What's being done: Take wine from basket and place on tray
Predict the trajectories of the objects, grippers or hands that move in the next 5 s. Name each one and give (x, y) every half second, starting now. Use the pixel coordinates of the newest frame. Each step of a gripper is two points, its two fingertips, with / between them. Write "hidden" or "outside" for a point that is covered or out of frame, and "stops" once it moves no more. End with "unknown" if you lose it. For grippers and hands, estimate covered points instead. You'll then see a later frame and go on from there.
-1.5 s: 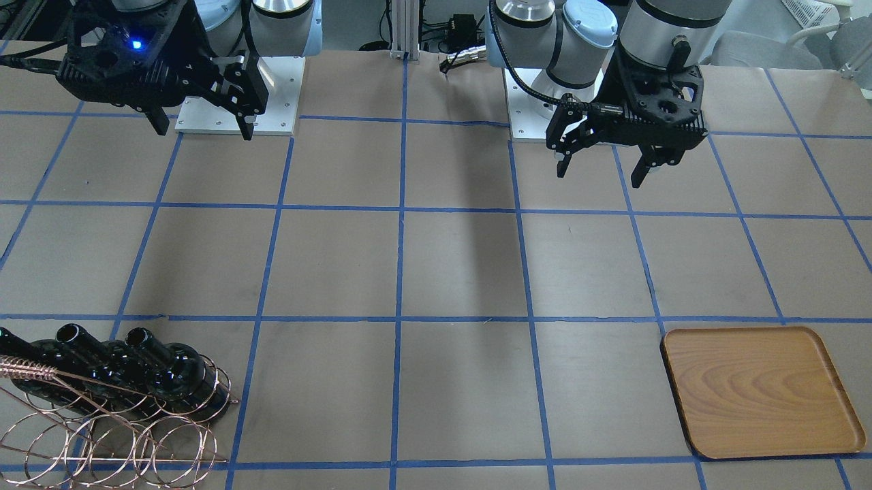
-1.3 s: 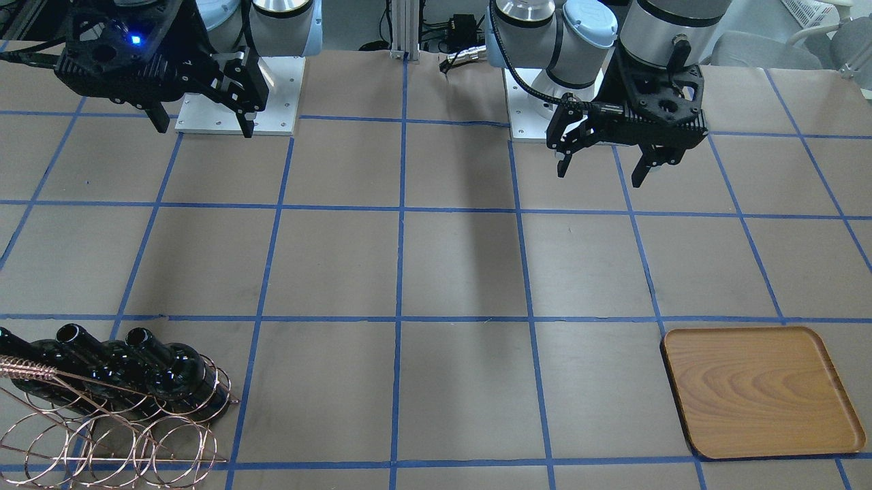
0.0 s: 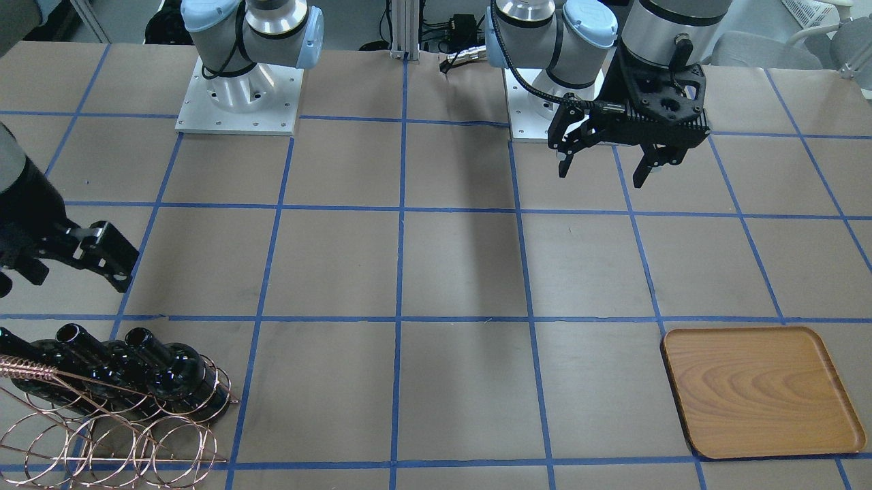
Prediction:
dark wine bottle: (114, 367) (114, 367) (114, 367) (114, 368) (111, 371) (94, 355) (117, 321) (226, 284) (336, 247) (428, 220) (469, 221)
robot's left gripper: (632, 184)/(564, 175) (632, 184)/(564, 176) (632, 185)/(564, 176) (633, 185)/(565, 176) (635, 186)/(566, 177) (638, 186)/(569, 178) (642, 186)/(572, 178) (655, 187)/(586, 180) (700, 192)/(632, 190) (766, 197)/(699, 198) (791, 198)/(723, 199)
robot's right gripper: (121, 284)/(42, 276) (96, 321)/(17, 319) (97, 338)/(24, 336) (104, 346)/(47, 346) (91, 348)/(65, 348) (56, 332)/(27, 331) (50, 254)/(19, 253) (200, 198)/(174, 195) (351, 179)/(329, 174) (437, 184)/(417, 180) (484, 186)/(464, 181)

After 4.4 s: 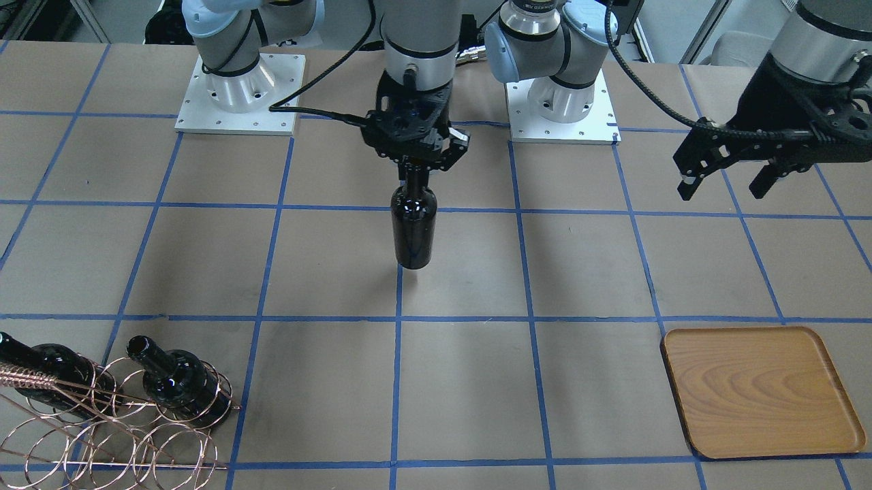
dark wine bottle: (414, 220) (461, 220) (479, 222) (489, 225) (489, 233) stops
robot's left gripper: (748, 195)/(681, 197) (789, 198)/(722, 199) (790, 199)/(723, 199) (787, 199)/(720, 199) (771, 206)/(707, 203) (741, 207)/(678, 201) (667, 198)/(603, 193) (580, 184)/(518, 179) (543, 193)/(485, 189) (534, 194)/(480, 190) (525, 195)/(480, 192)
robot's right gripper: (416, 183)/(395, 178) (472, 185)/(453, 180) (500, 186)/(481, 182) (503, 187)/(482, 182) (520, 184)/(464, 171) (476, 181)/(413, 171) (348, 164)/(276, 160) (265, 149)/(188, 150) (253, 143)/(173, 147) (248, 149)/(165, 153) (238, 152)/(155, 153)

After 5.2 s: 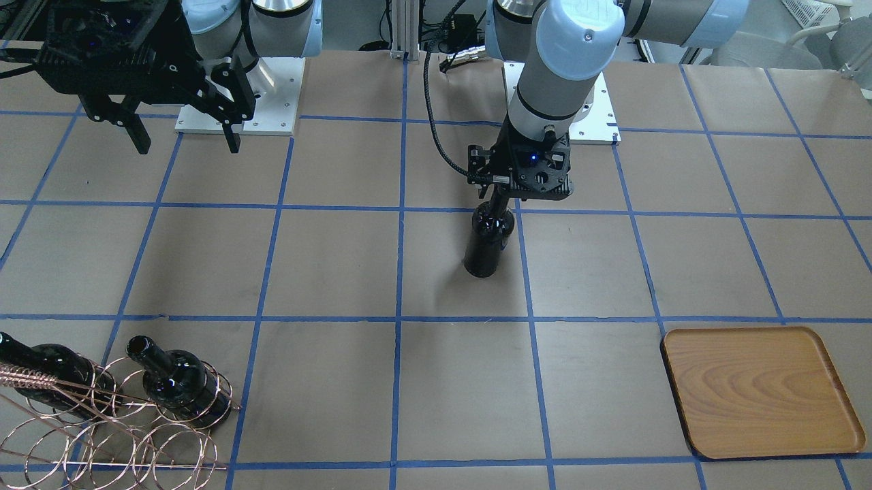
dark wine bottle: (489, 233) (489, 233) (519, 253) (624, 294) (705, 325) (759, 346) (806, 365) (804, 368) stops
robot's left gripper: (523, 196)/(480, 194) (510, 197)/(491, 196) (537, 209)/(516, 207) (654, 252)/(630, 250) (802, 294)/(779, 292) (866, 310)/(843, 307) (871, 333)/(850, 331) (866, 337)/(841, 335) outside/(835, 310) (833, 247)/(759, 240) (713, 205)/(638, 199)
robot's right gripper: (231, 151)/(147, 151) (233, 138)/(150, 137) (233, 131)/(151, 129) stops

